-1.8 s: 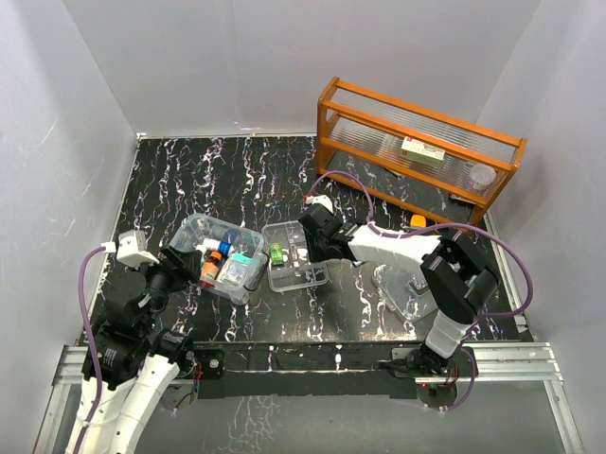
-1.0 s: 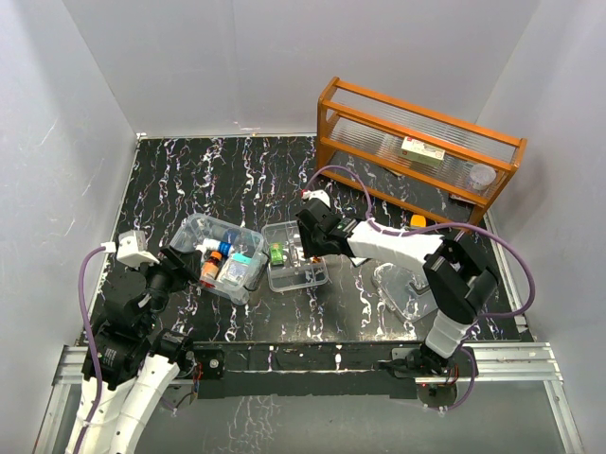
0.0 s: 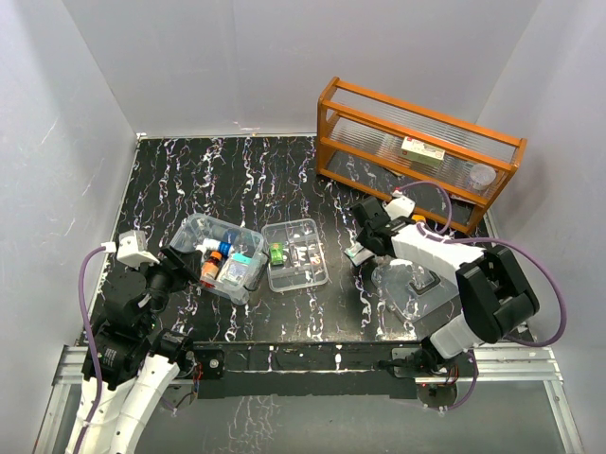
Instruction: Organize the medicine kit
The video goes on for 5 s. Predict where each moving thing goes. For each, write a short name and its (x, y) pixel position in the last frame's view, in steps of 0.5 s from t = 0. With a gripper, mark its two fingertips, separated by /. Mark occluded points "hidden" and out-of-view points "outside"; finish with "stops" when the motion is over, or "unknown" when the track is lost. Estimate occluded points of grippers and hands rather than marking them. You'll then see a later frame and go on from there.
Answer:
white packet: (362, 257) (362, 257) (362, 257) (361, 256) (360, 255) (356, 255) (339, 256) (335, 257) (332, 259) (314, 264) (299, 273)
robot's left gripper: (178, 256)/(198, 250) (178, 256)/(198, 250) (178, 256)/(198, 250) (178, 256)/(198, 250) (179, 256)/(199, 250) (224, 247)/(243, 246) (287, 250)/(300, 248) (320, 261)/(330, 258) (331, 259)/(334, 258) (314, 264)/(315, 264) (291, 277)/(292, 278)
robot's right gripper: (367, 239)/(375, 244) (368, 244)/(375, 250) (375, 250)/(382, 257) (371, 246)/(378, 253) (374, 249)/(376, 251) (362, 242)/(364, 243) (340, 243)/(341, 245) (335, 246)/(336, 247) (333, 246)/(334, 247) (337, 244)/(349, 253) (347, 256)/(359, 268)

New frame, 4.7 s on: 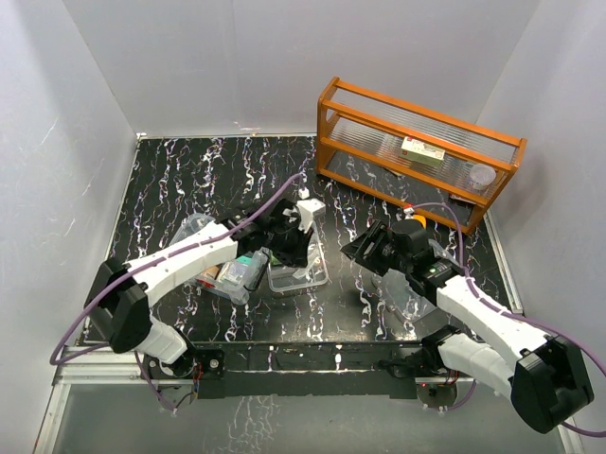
white packet: (305, 269) (296, 276) stops
teal and white sachet: hidden (358, 247) (358, 247) (358, 247) (358, 247) (358, 247) (358, 247) (354, 243) (344, 232) (316, 259) (299, 275)
robot's left gripper: (305, 264)/(307, 265) (289, 274)/(290, 276) (290, 274)/(293, 279) (293, 258)/(299, 266) (244, 230)/(267, 242) (185, 244)/(212, 245) (188, 252)/(216, 253) (196, 250)/(224, 253) (201, 247)/(229, 250) (201, 229)/(231, 231) (201, 228)/(231, 231)
robot's right gripper: (343, 248)/(356, 258) (348, 259)/(360, 271) (352, 259)/(362, 271) (357, 251)/(369, 262) (361, 239)/(373, 246) (363, 244)/(372, 248) (359, 242)/(365, 245) (360, 242)/(362, 243) (347, 226)/(349, 226) (313, 249)/(314, 248) (292, 275)/(292, 273)

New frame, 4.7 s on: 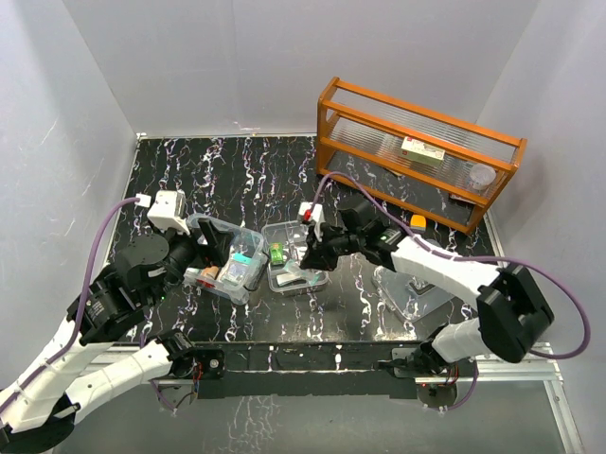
robot's left gripper: (202, 229)/(232, 231) (199, 226)/(230, 229) (199, 226)/(230, 229) (199, 226)/(229, 229) (199, 226)/(230, 229) (198, 227)/(228, 229) (198, 228)/(229, 230) (198, 229)/(229, 232) (199, 230)/(231, 233) (234, 250)/(266, 254) (235, 264)/(260, 265)
robot's right gripper: (299, 266)/(300, 264) (292, 272)/(292, 271) (294, 280)/(294, 278) (295, 277)/(297, 271) (299, 277)/(300, 275) (293, 266)/(296, 262) (291, 284)/(293, 281) (285, 281)/(288, 277) (300, 252)/(308, 249) (326, 255)/(342, 253) (299, 250)/(313, 249)

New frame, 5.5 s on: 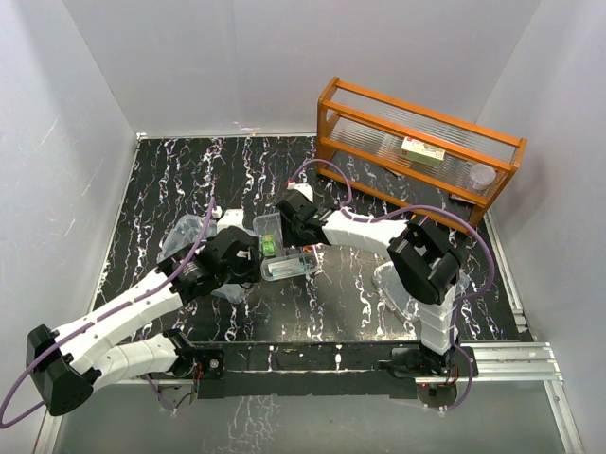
clear divided tray: (286, 246) (282, 247) (282, 247) (283, 247) (289, 247) (319, 252) (327, 249) (334, 245) (340, 239) (341, 224) (314, 221)
clear medicine box with bottles: (210, 258) (206, 258) (206, 258) (206, 258) (206, 258) (206, 258) (227, 260) (247, 262) (265, 264) stops
white packet: (285, 268) (280, 270) (280, 270) (281, 269) (287, 268) (318, 273) (326, 270) (334, 267) (340, 262) (344, 249) (321, 244)
teal and white sachet: (287, 269) (282, 270) (282, 270) (283, 270) (289, 269) (320, 274) (328, 271) (336, 268) (342, 263) (346, 250) (323, 246)
robot's left gripper: (234, 268)/(258, 268) (227, 265)/(248, 264) (221, 264)/(241, 262) (212, 264)/(233, 259) (217, 266)/(242, 263) (232, 260)/(260, 262) (252, 261)/(268, 266) (286, 275)/(296, 283) (293, 267)/(310, 284) (239, 225)/(267, 236) (175, 245)/(206, 244)
robot's right gripper: (287, 243)/(300, 241) (284, 245)/(297, 243) (282, 243)/(295, 241) (277, 248)/(290, 247) (283, 244)/(290, 243) (316, 251)/(323, 249) (323, 241)/(331, 239) (332, 240)/(339, 239) (339, 240)/(347, 238) (343, 227)/(351, 226) (310, 217)/(318, 214)

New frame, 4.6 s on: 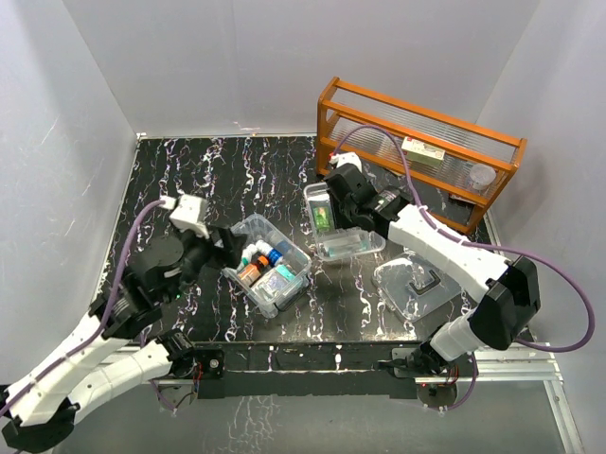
clear divided tray: (342, 220) (303, 228) (274, 250) (264, 257) (261, 255) (259, 253) (261, 257) stops
white packet: (345, 246) (312, 251) (288, 269) (279, 275) (275, 274) (273, 272) (275, 276) (277, 281) stops
teal and white sachet: (347, 247) (314, 253) (290, 270) (281, 276) (277, 275) (275, 274) (277, 278) (280, 283) stops
robot's left gripper: (216, 226)/(246, 233) (169, 249)/(200, 247) (167, 250)/(199, 247) (167, 250)/(200, 248) (168, 250)/(201, 248) (171, 250)/(204, 249) (185, 254)/(216, 254) (185, 254)/(216, 254) (185, 254)/(216, 254) (188, 253)/(219, 253) (197, 253)/(232, 253)
robot's right gripper: (338, 218)/(346, 216) (297, 226)/(305, 223) (266, 247)/(272, 241) (259, 256)/(265, 250) (255, 253)/(261, 248) (252, 252)/(258, 246) (257, 256)/(263, 251) (259, 259)/(265, 254) (259, 260)/(264, 255) (263, 251)/(280, 240) (351, 230)/(375, 232)

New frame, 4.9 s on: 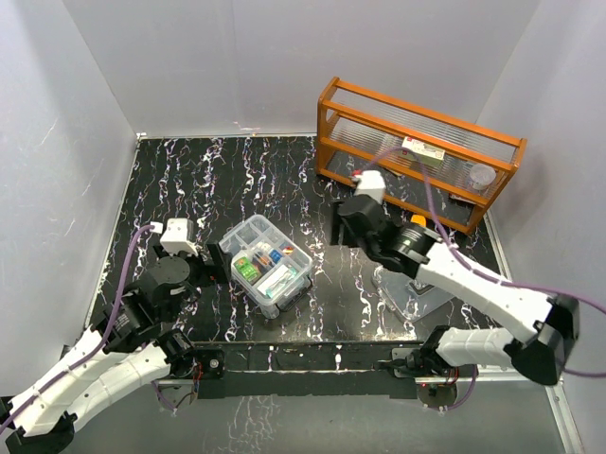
clear lid with handle: (416, 283) (416, 283) (416, 283) (414, 281) (408, 274) (402, 267) (393, 266) (386, 266) (380, 265) (375, 264) (358, 268)
robot's left gripper: (196, 252)/(230, 252) (202, 253)/(238, 253) (209, 255)/(244, 256) (215, 255)/(250, 258) (215, 255)/(250, 258) (215, 255)/(250, 258) (217, 254)/(253, 258) stops
robot's right gripper: (333, 227)/(357, 226) (379, 248)/(401, 254) (378, 260)/(392, 264) (383, 252)/(400, 258) (426, 254)/(446, 276) (405, 254)/(419, 266) (381, 253)/(395, 260) (401, 256)/(420, 272) (402, 269)/(418, 287) (397, 267)/(411, 281) (381, 266)/(396, 272)

